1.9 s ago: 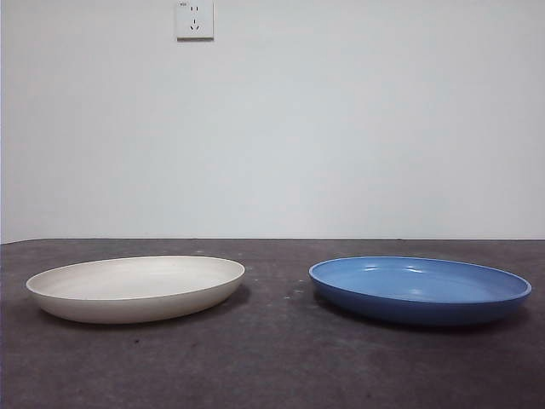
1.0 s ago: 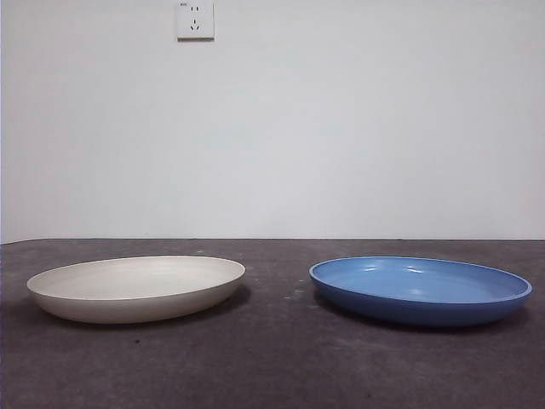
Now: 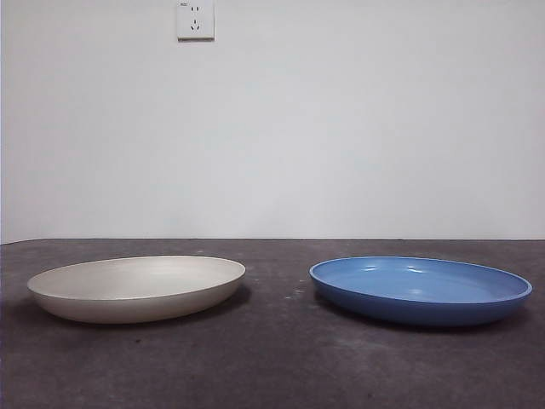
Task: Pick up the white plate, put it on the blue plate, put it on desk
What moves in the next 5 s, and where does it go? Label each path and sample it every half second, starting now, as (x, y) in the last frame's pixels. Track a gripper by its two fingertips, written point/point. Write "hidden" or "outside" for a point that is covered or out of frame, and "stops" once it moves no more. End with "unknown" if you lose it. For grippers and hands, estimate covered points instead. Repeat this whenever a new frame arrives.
white plate: (135, 289) (135, 289) (135, 289) (135, 289) (135, 289) (136, 289) (151, 287) (180, 219) (261, 164) (338, 178) (403, 229)
left gripper: outside outside (10, 136)/(85, 106) (23, 223)/(98, 206) (39, 275)/(111, 262) (40, 293)/(103, 284) (76, 282)/(84, 281) (104, 208)/(111, 206) (180, 154)/(187, 152) (249, 169)/(256, 168) (306, 216)/(313, 214)

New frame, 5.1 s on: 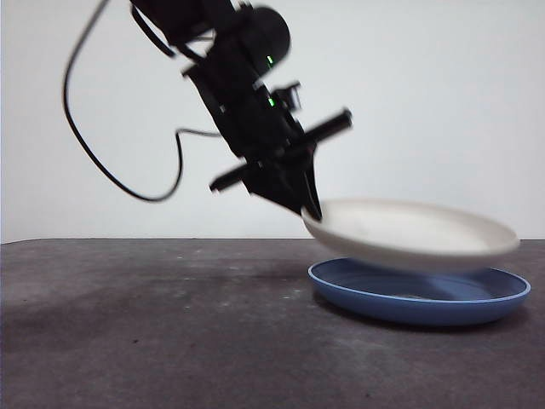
white plate: (411, 236) (415, 270) (416, 276) stops
left gripper: (313, 222)/(320, 220) (316, 254)/(324, 251) (299, 260)/(351, 246) (281, 170)/(333, 149) (200, 62)/(250, 32) (154, 73)/(202, 15) (143, 56)/(189, 1) stops
right gripper: outside outside outside outside outside outside outside outside (507, 118)/(543, 141) (489, 196)/(543, 219) (477, 248)/(533, 271)

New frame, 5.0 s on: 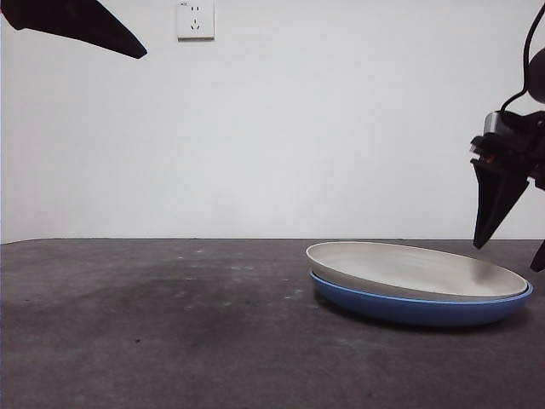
white plate: (417, 276) (417, 276) (417, 276) (417, 276) (408, 203) (357, 166) (300, 196) (279, 259) (277, 270) stops
blue plate: (421, 292) (421, 292) (421, 292) (421, 292) (410, 219) (359, 184) (303, 214) (282, 277) (279, 285) stops
right gripper: (477, 247)/(534, 270) (479, 268)/(518, 284) (494, 279)/(507, 284) (497, 281)/(504, 285) (486, 207)/(493, 210) (438, 176)/(445, 179) (382, 206)/(389, 209) (363, 261)/(370, 264) (357, 265)/(370, 270) (351, 247)/(385, 260) (369, 126)/(403, 144)

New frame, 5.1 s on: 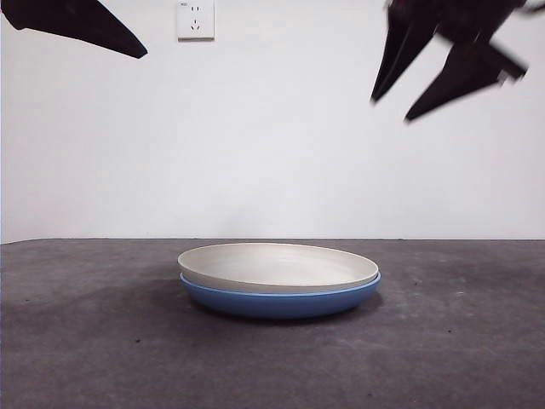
left gripper: (144, 55)/(189, 0) (144, 55)/(189, 0) (144, 55)/(189, 0) (147, 47)/(184, 3) (156, 27)/(170, 9) (159, 20)/(165, 13) (159, 20)/(165, 13) outside outside outside outside
right gripper: (373, 101)/(407, 120) (427, 2)/(460, 34) (451, 17)/(485, 50) (464, 49)/(492, 79) (472, 57)/(485, 70) (472, 59)/(481, 66) (471, 58)/(480, 66) (464, 55)/(473, 63) (460, 53)/(469, 60) stops

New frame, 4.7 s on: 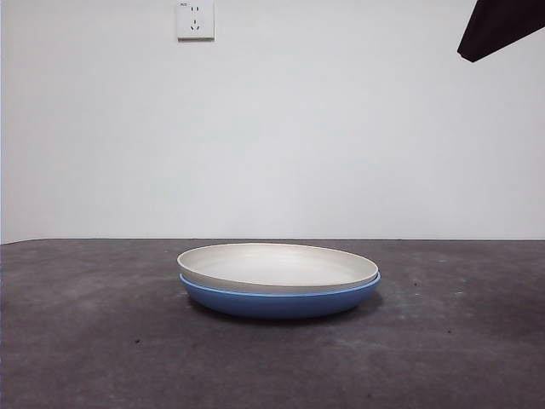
right gripper: (460, 53)/(469, 60) (460, 53)/(469, 60) (460, 53)/(469, 60) (460, 53)/(469, 60) (460, 53)/(469, 60) (486, 24)/(495, 32) outside outside outside outside outside

